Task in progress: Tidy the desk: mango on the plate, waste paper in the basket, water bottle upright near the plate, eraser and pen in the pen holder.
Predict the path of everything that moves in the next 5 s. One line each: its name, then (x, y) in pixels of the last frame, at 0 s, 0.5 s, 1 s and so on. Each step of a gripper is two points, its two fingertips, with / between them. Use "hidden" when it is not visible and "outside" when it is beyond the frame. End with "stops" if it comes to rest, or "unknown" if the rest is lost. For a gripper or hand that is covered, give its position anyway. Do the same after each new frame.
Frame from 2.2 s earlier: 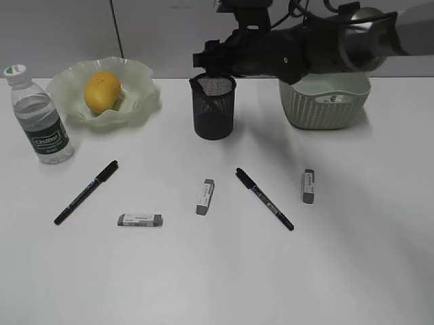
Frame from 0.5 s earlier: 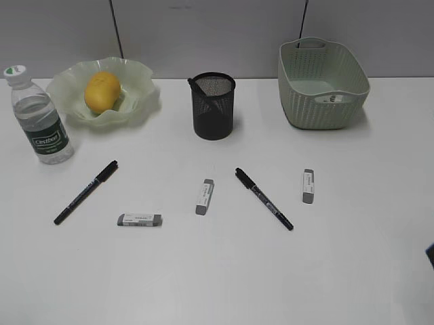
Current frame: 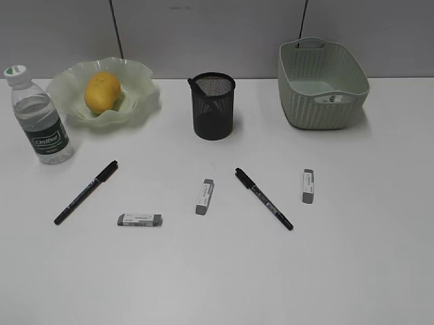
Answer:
black marker pen: (86, 192) (86, 192) (86, 192) (86, 192) (86, 192) (86, 192) (86, 192) (86, 192) (83, 192) (85, 188) (127, 130)
robot's left gripper: outside outside outside outside outside/(5, 153) (59, 137)/(89, 146) (88, 159)/(113, 168) (93, 171)/(114, 179) (92, 175)/(103, 180) (95, 175)/(101, 178) (128, 92)/(134, 92)

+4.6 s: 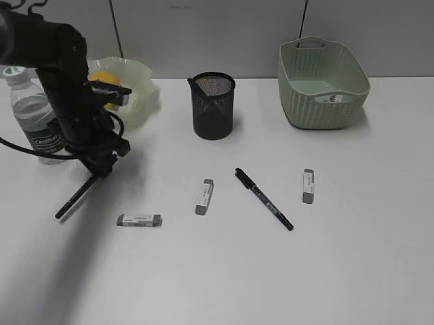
black marker pen: (85, 187) (138, 116) (190, 45) (207, 52) (213, 82) (216, 97) stops
robot's left gripper: (98, 171)/(104, 173) (141, 64)/(147, 64) outside (212, 39)/(219, 39) (207, 52)/(225, 52) (193, 21)/(216, 24) (134, 52)/(159, 60) (43, 60)/(73, 68) outside outside outside

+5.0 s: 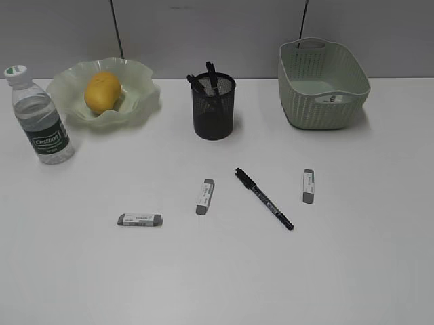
black marker pen: (264, 198) (264, 198) (264, 198) (264, 198) (264, 198) (264, 198) (264, 198) (265, 198) (261, 188) (237, 122) (213, 67)
robot's right gripper: outside outside (398, 133)/(433, 125) (286, 152)/(317, 137) (250, 159)/(277, 146) (235, 179)/(261, 168) (231, 180)/(252, 171) (242, 182)/(252, 177) (241, 174)/(248, 170) (219, 116)/(227, 113) (190, 14)/(199, 11)

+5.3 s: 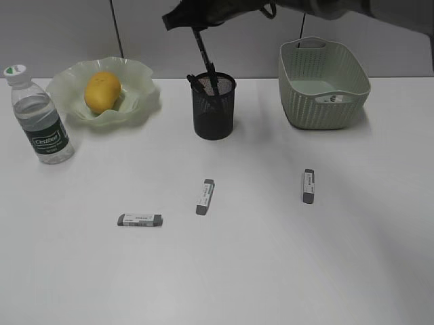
black marker pen: (203, 51) (222, 94) (220, 97) stops
robot's left gripper: outside outside outside outside outside outside outside outside outside (26, 183)/(48, 203) (99, 166)/(109, 190)
robot's right gripper: (185, 18)/(193, 14) (183, 56)/(203, 47) (211, 75)/(237, 63) (280, 78)/(311, 70) (419, 130)/outside outside outside stops

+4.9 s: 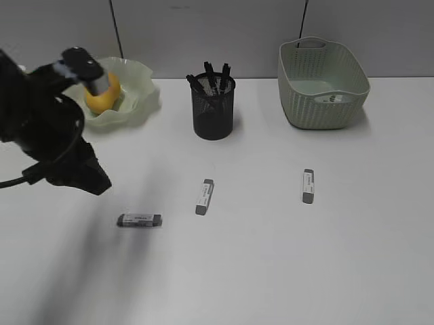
grey eraser with white sleeve: (140, 220) (140, 220) (140, 220) (139, 219) (139, 215) (153, 191) (196, 91) (213, 76) (217, 86) (218, 94) (218, 103)
robot's left gripper: (87, 164)/(99, 186) (134, 190)/(135, 217) (142, 199)/(141, 224) (146, 202)/(144, 225) (148, 207)/(147, 224) (153, 208)/(153, 216) (217, 66)/(222, 72) (210, 49)/(217, 53) (203, 58)/(220, 65) (207, 31)/(227, 40) (180, 87)/(199, 96)

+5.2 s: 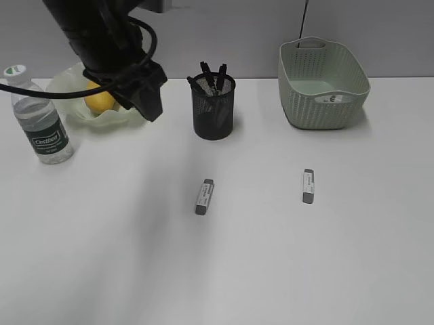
robot's left gripper: (131, 103)/(151, 114) (8, 127)/(35, 133) outside outside stops
robot's right gripper: outside outside outside outside outside outside (384, 148)/(422, 150) (317, 143)/(350, 144) (295, 167)/(326, 167) (292, 185)/(319, 186) (298, 185)/(312, 186)

